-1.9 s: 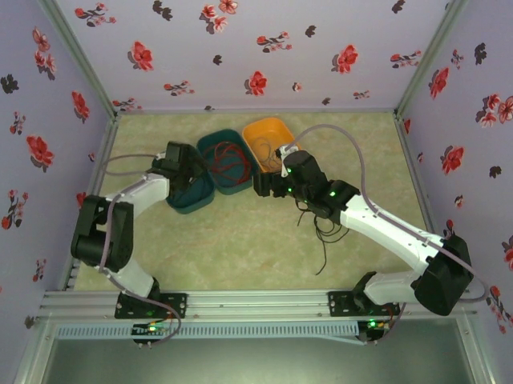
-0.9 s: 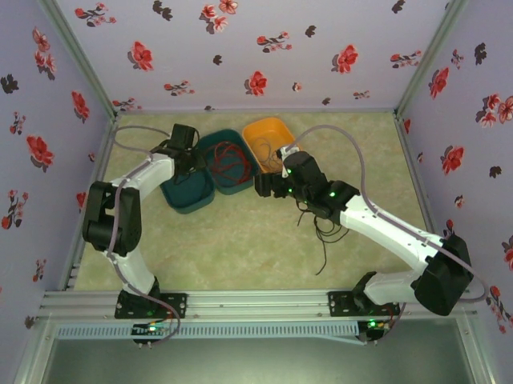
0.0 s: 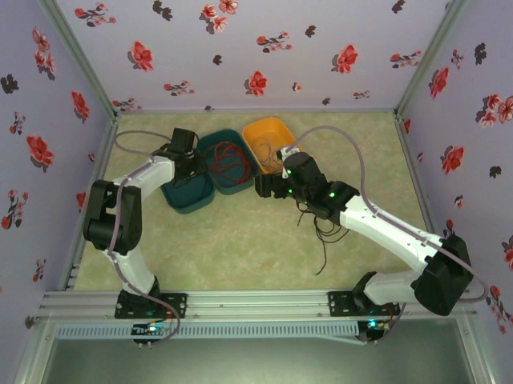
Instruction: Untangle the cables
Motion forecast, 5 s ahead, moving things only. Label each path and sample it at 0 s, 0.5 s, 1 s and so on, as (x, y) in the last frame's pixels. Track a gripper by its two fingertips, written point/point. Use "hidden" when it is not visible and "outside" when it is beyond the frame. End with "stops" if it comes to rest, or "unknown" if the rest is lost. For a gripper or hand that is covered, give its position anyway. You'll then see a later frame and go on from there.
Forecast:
black cable: (332, 228) (332, 228) (332, 228) (332, 228) (332, 228) (332, 228) (332, 228) (328, 219) (319, 207) (303, 201) (299, 204)
black cable: (322, 224) (322, 224) (322, 224) (322, 224) (322, 224) (322, 224) (322, 224) (319, 221) (311, 217) (292, 217) (285, 223)
robot's left gripper: (195, 170)/(202, 168) (198, 174)/(201, 173) (197, 187)/(199, 187) (195, 177)/(206, 174) (213, 166)/(240, 166) (256, 179)/(281, 187) (244, 175)/(271, 181) (241, 173)/(269, 179) (238, 174)/(265, 180) (245, 170)/(271, 182) (271, 173)/(288, 186)
robot's right gripper: (260, 179)/(285, 175) (261, 181)/(286, 177) (268, 181)/(293, 178) (295, 182)/(323, 183) (324, 201)/(348, 207) (331, 218)/(349, 226) (338, 234)/(350, 241) (341, 234)/(341, 234) (327, 195)/(327, 196) (311, 192)/(312, 192) (305, 194)/(306, 194)

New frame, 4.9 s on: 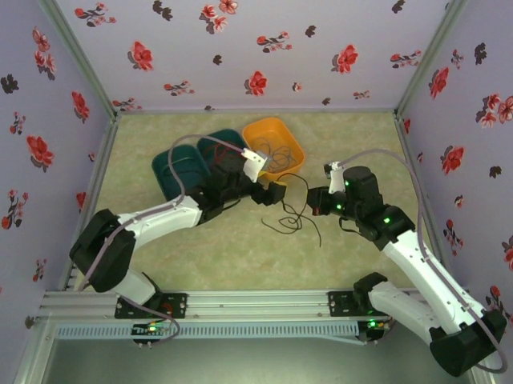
black cable: (300, 204) (297, 203) (303, 207) (296, 189) (244, 174) (219, 166) (193, 158) (183, 161) (183, 170) (184, 178) (184, 179)
robot's left gripper: (267, 171)/(286, 185) (282, 181)/(285, 183) (292, 183)/(293, 183) (277, 167)/(278, 167) (219, 149)/(219, 149) (177, 136)/(177, 136) (160, 136)/(161, 136) (165, 145)/(165, 145) (171, 160)/(171, 160) (168, 166)/(173, 167) (155, 155)/(173, 158)
robot's right gripper: (306, 193)/(307, 193) (306, 196)/(307, 196) (302, 201)/(318, 202) (313, 207)/(327, 211) (319, 209)/(334, 214) (317, 206)/(337, 212) (315, 205)/(342, 213) stops

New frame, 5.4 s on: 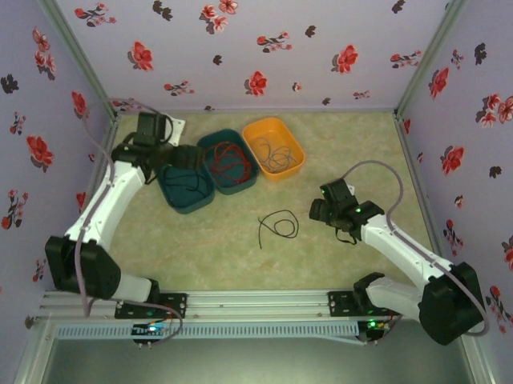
black cable: (278, 226) (278, 226) (278, 226) (278, 226) (277, 220) (275, 212) (276, 208) (275, 207) (273, 207) (275, 194) (279, 182)
robot's left gripper: (169, 148)/(198, 154) (211, 170)/(238, 177) (216, 186)/(244, 188) (214, 184)/(242, 184) (214, 184)/(242, 184) (214, 184)/(242, 184) (227, 183)/(250, 185) (259, 183)/(272, 191) (269, 190)/(270, 191) (271, 181)/(272, 181) (271, 174)/(272, 175)
robot's right gripper: (318, 210)/(340, 216) (306, 214)/(322, 218) (294, 213)/(307, 214) (288, 213)/(301, 212) (290, 212)/(294, 212) (294, 204)/(294, 204) (298, 194)/(298, 194) (294, 194)/(295, 194) (291, 193)/(292, 193) (281, 192)/(300, 191) (291, 180)/(308, 181)

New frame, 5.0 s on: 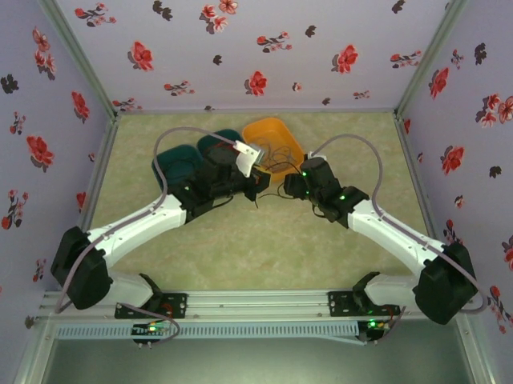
black cable: (279, 182) (270, 169) (247, 165) (184, 158) (180, 154) (179, 161) (180, 166) (183, 175) stops
robot's left gripper: (272, 175)/(272, 175) (240, 156)/(241, 157) (197, 144)/(198, 144) (170, 133)/(171, 133) (154, 134)/(155, 134) (155, 141)/(156, 141) (158, 146)/(158, 146) (168, 163)/(168, 163) (170, 168)/(171, 168) (168, 166)/(179, 163) (149, 151)/(176, 144)
robot's right gripper: (290, 180)/(307, 181) (310, 189)/(317, 191) (304, 194)/(324, 198) (315, 197)/(337, 201) (316, 194)/(345, 200) stops

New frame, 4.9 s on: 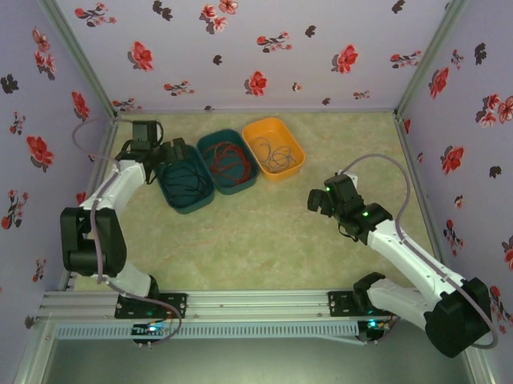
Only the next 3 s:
robot's left gripper: (152, 154)/(178, 147) (127, 165)/(158, 157) (126, 207)/(156, 199) (137, 204)/(166, 200) (142, 186)/(171, 186) (141, 173)/(169, 172) (142, 176)/(170, 174)
robot's right gripper: (317, 197)/(346, 203) (330, 190)/(360, 198) (345, 180)/(375, 187) (350, 177)/(378, 183) stops

